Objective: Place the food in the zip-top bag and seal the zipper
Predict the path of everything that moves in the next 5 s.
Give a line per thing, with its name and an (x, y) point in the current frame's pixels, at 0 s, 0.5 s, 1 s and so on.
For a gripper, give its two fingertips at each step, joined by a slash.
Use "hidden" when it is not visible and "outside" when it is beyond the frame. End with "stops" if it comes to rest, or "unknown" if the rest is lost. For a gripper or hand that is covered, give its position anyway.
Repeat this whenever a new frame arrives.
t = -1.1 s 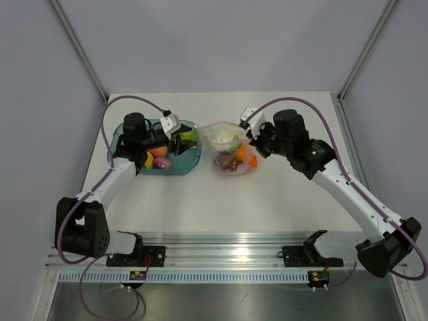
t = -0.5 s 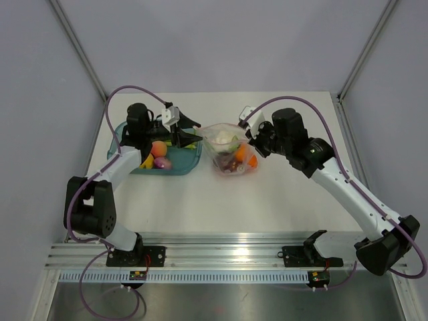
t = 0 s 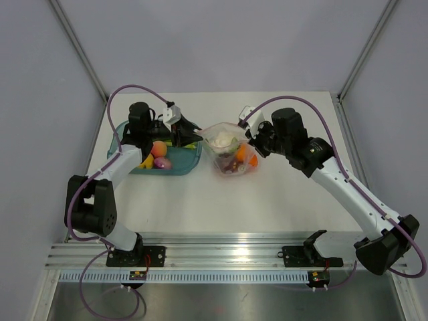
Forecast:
clear zip-top bag of food with pink zipper: (228, 149) (229, 149) (229, 149) (229, 149) (229, 150) (225, 149) (225, 154) (225, 155) (224, 156) stops
robot's left gripper: (203, 131)/(204, 138) (203, 132)/(203, 139) (202, 133)/(202, 134) (201, 136)/(201, 140) (201, 139)/(201, 139) (200, 137)/(200, 137) (200, 138)/(200, 138) stops
robot's right gripper: (249, 141)/(249, 141) (249, 141)/(249, 141) (250, 141)/(250, 141) (250, 141)/(250, 141) (250, 141)/(250, 141) (240, 126)/(246, 117) (198, 140)/(200, 130) (193, 138)/(195, 130) (192, 137)/(193, 131) (193, 138)/(195, 130) (194, 136)/(194, 134)

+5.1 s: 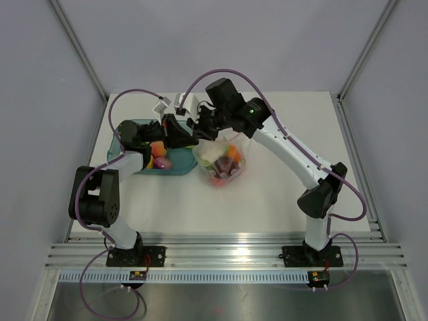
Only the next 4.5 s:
clear zip-top bag of food with pink zipper: (221, 158) (221, 159) (220, 158) (218, 159) (220, 162) (225, 160) (244, 137) (259, 129) (255, 140) (254, 147)
robot's left gripper: (199, 141)/(199, 141) (200, 140)/(200, 140) (196, 137)/(196, 137) (192, 135)/(192, 135) (192, 134)/(192, 134) (198, 133)/(198, 133) (219, 103)/(219, 103) (221, 100)/(222, 113) (208, 98)/(220, 114) (166, 134)/(188, 139)
robot's right gripper: (194, 136)/(194, 135) (200, 136)/(200, 135) (218, 136)/(218, 135) (245, 146)/(245, 145) (261, 157)/(262, 156) (267, 149)/(268, 148) (284, 97)/(285, 97) (276, 128)/(292, 119) (280, 136)/(305, 130) (291, 147)/(315, 155)

